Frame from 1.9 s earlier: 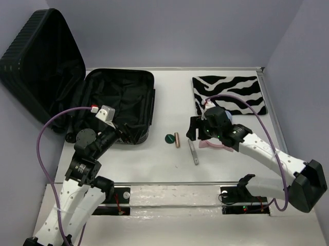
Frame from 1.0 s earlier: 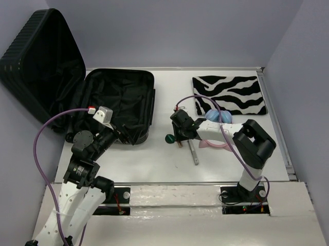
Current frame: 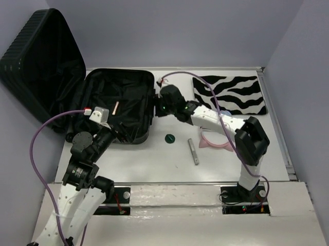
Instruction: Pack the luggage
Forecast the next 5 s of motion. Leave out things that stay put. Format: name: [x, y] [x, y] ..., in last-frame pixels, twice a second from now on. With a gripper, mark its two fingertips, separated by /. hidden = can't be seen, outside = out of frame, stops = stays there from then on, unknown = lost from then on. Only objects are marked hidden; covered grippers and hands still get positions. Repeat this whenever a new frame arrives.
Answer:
rose-gold lipstick tube: [116, 108] [111, 109] [109, 109] [109, 109] [108, 109] [108, 109] stops
round dark green compact: [170, 138] [168, 138] [158, 120] [125, 107] [118, 108] [118, 108] [118, 108] [118, 108] [118, 108] hidden [117, 109]
slim grey stick-shaped box: [193, 152] [193, 152] [193, 152] [193, 152] [193, 152] [161, 128] [123, 114] [123, 114] [123, 114] hidden [124, 111]
pink and blue cat-ear headphones: [217, 130] [217, 130] [217, 130] [217, 130] [217, 130] [217, 130] [217, 130] [217, 130] [208, 132] [147, 109] [124, 101]
robot's left gripper: [124, 116]/[140, 122] [124, 116]/[140, 122] [124, 116]/[140, 121] [123, 116]/[139, 121] [125, 116]/[140, 122] [125, 116]/[140, 122] [124, 117]/[139, 122] [125, 117]/[140, 123] [124, 117]/[140, 123] [110, 116]/[127, 116] [107, 116]/[124, 116]
robot's right gripper: [145, 111]/[156, 110] [169, 139]/[174, 138] [166, 123]/[166, 123] [157, 123]/[168, 120] [188, 152]/[196, 151] [157, 122]/[158, 122] [172, 127]/[184, 125] [198, 136]/[207, 136] [192, 135]/[193, 135] [120, 95]/[128, 92] [173, 102]/[185, 99]

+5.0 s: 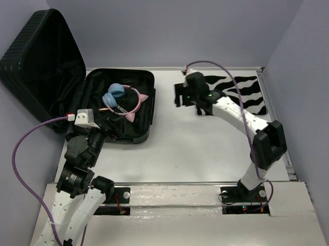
zebra-striped towel: [229, 95] [229, 95] [215, 110] [214, 111] [214, 111] [214, 111] [214, 111] [212, 110] [196, 89] [150, 86] [117, 105]
robot's left gripper: [107, 116]/[124, 116] [120, 116]/[136, 117] [139, 115]/[151, 116] [163, 114]/[176, 114] [174, 114]/[188, 113] [175, 107]/[187, 106] [183, 107]/[185, 107] [184, 108]/[184, 108] [186, 95]/[187, 95] [108, 43]/[109, 43] [78, 103]/[90, 91]
robot's right gripper: [174, 102]/[185, 99] [197, 114]/[201, 114] [192, 140]/[192, 140] [200, 128]/[213, 129] [217, 125]/[231, 131] [223, 122]/[236, 131] [245, 118]/[252, 132] [241, 107]/[244, 115] [229, 95]/[229, 96] [176, 52]/[176, 52] [137, 87]/[146, 90]

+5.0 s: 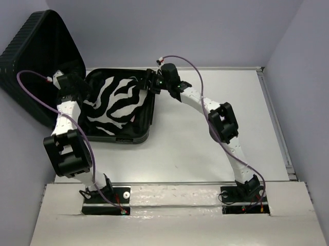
black hard-shell suitcase: [77, 85] [77, 85] [77, 85] [77, 85] [77, 85] [81, 85] [86, 86] [94, 87] [114, 88] [122, 93] [125, 96]
pink and blue cat-ear headphones: [124, 101] [124, 101] [124, 101] [124, 101] [124, 101] [127, 100] [127, 100] [129, 99] [133, 99] hidden hidden
zebra-striped towel: [117, 105] [117, 105] [117, 105] [117, 105] [117, 105] [120, 105] [121, 105] [123, 104] [127, 103] hidden hidden
robot's left gripper: [77, 101]/[89, 89] [75, 84]/[91, 73] [38, 127]/[51, 110] [31, 117]/[42, 105] [36, 103]/[36, 103] [47, 105]/[47, 105] [57, 104]/[57, 104] [70, 107]/[70, 106] [98, 109]/[114, 108] [119, 101]/[137, 109] [81, 85]/[96, 76]
robot's right gripper: [137, 87]/[145, 90] [145, 84]/[159, 84] [170, 101]/[170, 101] [167, 103]/[167, 103] [161, 102]/[161, 102] [148, 86]/[149, 86] [128, 91]/[137, 90] [150, 75]/[164, 72] [184, 92]/[188, 91] [189, 93]/[189, 93] [173, 99]/[185, 99]

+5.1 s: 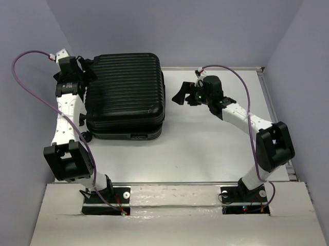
black hard-shell suitcase: [125, 96] [127, 97] [136, 99] [153, 102] [158, 103] [158, 104] [159, 104] [151, 102] [148, 100] [148, 100] [147, 96]
robot's left gripper: [76, 85]/[91, 76] [90, 88]/[102, 79] [100, 96]/[113, 88] [127, 113]/[141, 109] [112, 68]/[125, 65] [108, 63]/[108, 63] [125, 87]/[125, 87] [112, 116]/[112, 116] [104, 107]/[104, 107] [92, 82]/[98, 77] [87, 83]/[95, 75]
robot's right gripper: [172, 99]/[184, 99] [166, 96]/[174, 98] [166, 93]/[173, 97] [175, 74]/[184, 77] [203, 70]/[208, 71] [204, 124]/[204, 124] [197, 117]/[197, 117] [182, 79]/[189, 81] [191, 63]/[202, 65] [195, 110]/[195, 110] [185, 114]/[185, 114]

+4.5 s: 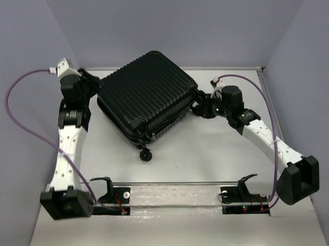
black hard-shell suitcase: [148, 100] [147, 96] [145, 91] [146, 89] [146, 89] [145, 89] [146, 89] [148, 90] [153, 90] [158, 89] [153, 85]
robot's left gripper: [92, 82]/[98, 77] [87, 84]/[95, 76] [93, 100]/[96, 96] [94, 92]/[104, 84] [167, 130]/[180, 130] [176, 124]/[188, 124] [174, 120]/[185, 120] [177, 121]/[187, 120] [186, 121]/[193, 121] [195, 116]/[202, 116] [188, 112]/[204, 112]
robot's right gripper: [195, 110]/[195, 110] [185, 114]/[185, 114] [185, 84]/[186, 84] [189, 97]/[193, 97] [185, 118]/[190, 115] [179, 116]/[183, 112] [177, 115]/[178, 113] [180, 117]/[180, 117] [183, 123]/[183, 123] [186, 128]/[187, 127] [176, 125]/[177, 125]

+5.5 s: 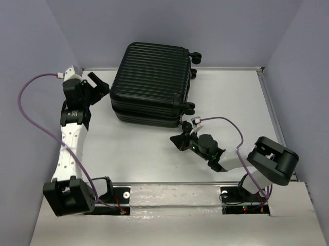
black hard-shell suitcase: [152, 85] [152, 85] [154, 85] [158, 87] [157, 90] [157, 90] [157, 90] [157, 90] [157, 90] [157, 88] [154, 87]
robot's left gripper: [93, 94]/[107, 85] [93, 99]/[101, 87] [107, 101]/[115, 90] [116, 113]/[124, 102] [106, 112]/[116, 100] [107, 110]/[120, 102] [124, 117]/[138, 115] [120, 118]/[136, 116] [122, 114]/[138, 112] [125, 110]/[140, 108] [118, 107]/[134, 104]
robot's right gripper: [170, 137]/[171, 136] [188, 108]/[188, 108] [185, 85]/[198, 88] [182, 78]/[191, 80] [179, 76]/[190, 78] [203, 87]/[204, 87] [196, 122]/[203, 119] [196, 112]/[201, 109] [195, 111]/[196, 110] [194, 112]/[194, 112] [185, 116]/[185, 116]

